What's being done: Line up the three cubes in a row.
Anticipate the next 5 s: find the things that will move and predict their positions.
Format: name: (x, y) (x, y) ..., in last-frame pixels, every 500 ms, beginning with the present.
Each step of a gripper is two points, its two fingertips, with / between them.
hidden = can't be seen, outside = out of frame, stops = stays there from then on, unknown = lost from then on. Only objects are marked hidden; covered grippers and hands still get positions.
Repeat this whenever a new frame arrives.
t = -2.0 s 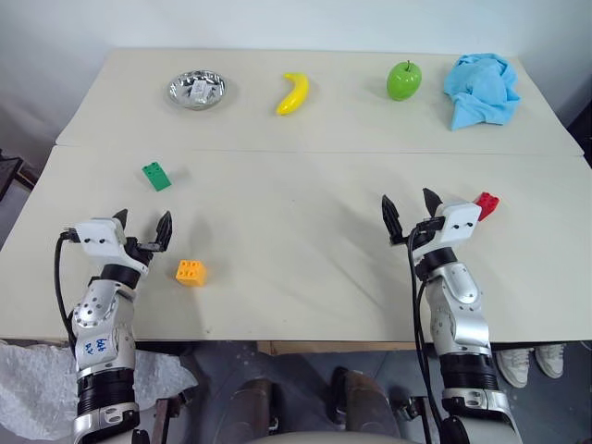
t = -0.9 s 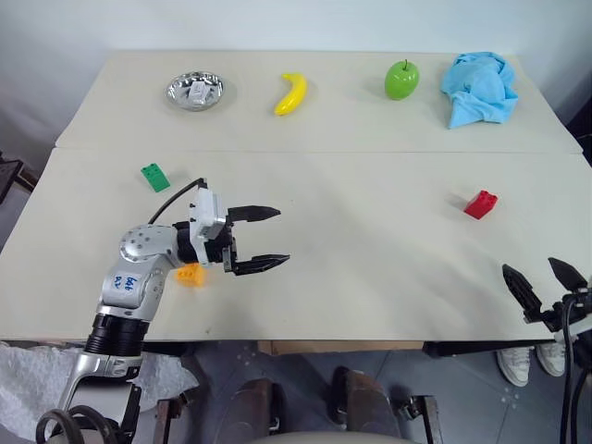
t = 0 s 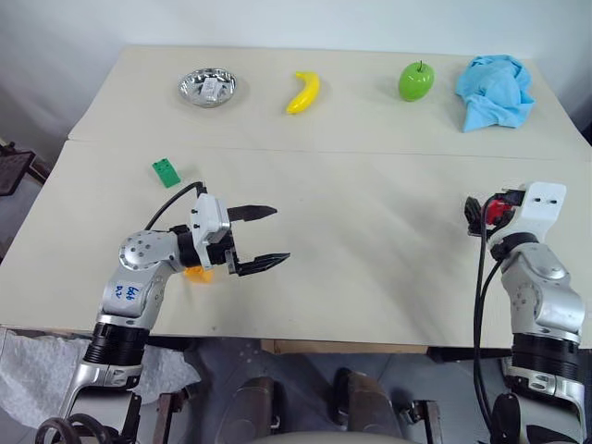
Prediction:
red toy brick: (495, 211) (486, 205) (440, 215) (380, 226) (366, 236) (352, 246) (354, 246) (354, 246) (354, 246) (355, 247) (360, 248)
green toy brick: (166, 172) (158, 176) (157, 176) (155, 176) (154, 176) (154, 177) (158, 175) (158, 175) (156, 176) (158, 175) (166, 173)
left gripper: (278, 211)/(290, 254) (285, 208)/(296, 253) (278, 209)/(289, 255) (269, 211)/(278, 257) (233, 208)/(247, 251) (197, 204)/(216, 245) (110, 265)/(142, 288) (152, 265)/(174, 298) (174, 251)/(189, 286) (125, 236)/(154, 258) (86, 206)/(126, 213)
right gripper: (469, 197)/(510, 192) (475, 202)/(496, 204) (434, 217)/(447, 209) (380, 233)/(386, 213) (372, 241)/(373, 209) (364, 249)/(361, 204) (346, 291)/(335, 238) (352, 299)/(345, 244) (357, 306)/(352, 251) (356, 297)/(355, 244) (348, 280)/(350, 228)

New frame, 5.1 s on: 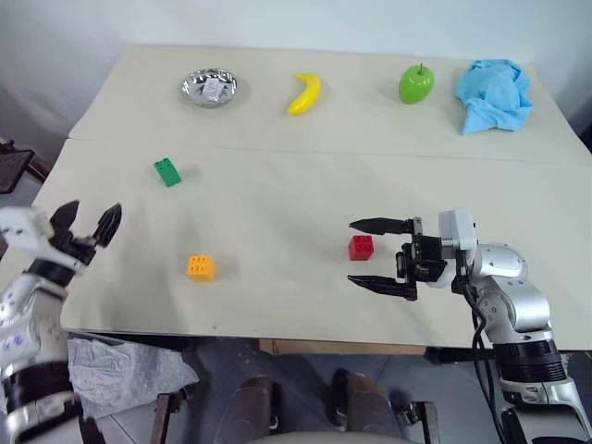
green toy brick: (167, 172) (152, 177) (166, 175) (167, 180) (262, 201) (306, 235) (313, 241) (307, 242) stops
orange toy brick: (201, 268) (191, 275) (192, 273) (192, 273) (201, 269) (199, 270) (200, 270) (194, 272) (189, 275) (194, 272) (194, 268)
left gripper: (79, 200)/(120, 203) (130, 167)/(166, 179) (159, 179)/(178, 183) (163, 186)/(179, 191) (255, 196)/(260, 214) (302, 230)/(301, 247) (296, 234)/(296, 253) (228, 226)/(234, 255) (160, 219)/(173, 256) (140, 273)/(157, 305) (195, 252)/(204, 287)
right gripper: (347, 277)/(349, 225) (348, 275)/(354, 224) (347, 272)/(358, 221) (347, 271)/(358, 221) (382, 290)/(394, 240) (397, 297)/(411, 250) (387, 295)/(400, 248) (362, 292)/(369, 242) (338, 290)/(339, 235) (330, 303)/(326, 246) (350, 303)/(350, 251)

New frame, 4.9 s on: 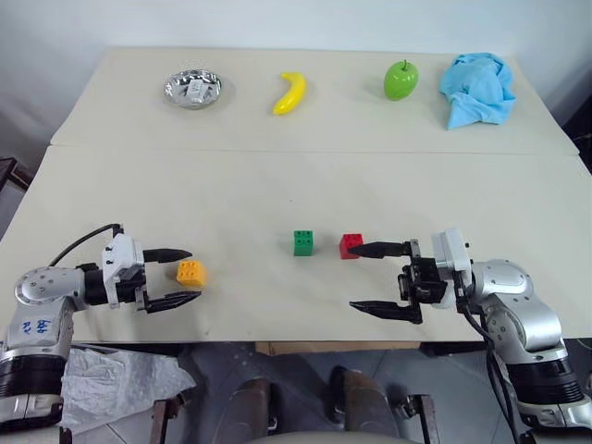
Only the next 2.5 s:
orange toy brick: (191, 273) (209, 249) (252, 232) (256, 234) stops
left gripper: (192, 254)/(202, 293) (205, 241)/(214, 261) (251, 222)/(255, 242) (236, 225)/(243, 251) (214, 226)/(224, 260) (191, 228)/(204, 268)
right gripper: (349, 303)/(348, 251) (355, 302)/(361, 253) (367, 298)/(376, 250) (374, 294)/(382, 247) (383, 286)/(390, 240) (391, 278)/(397, 233)

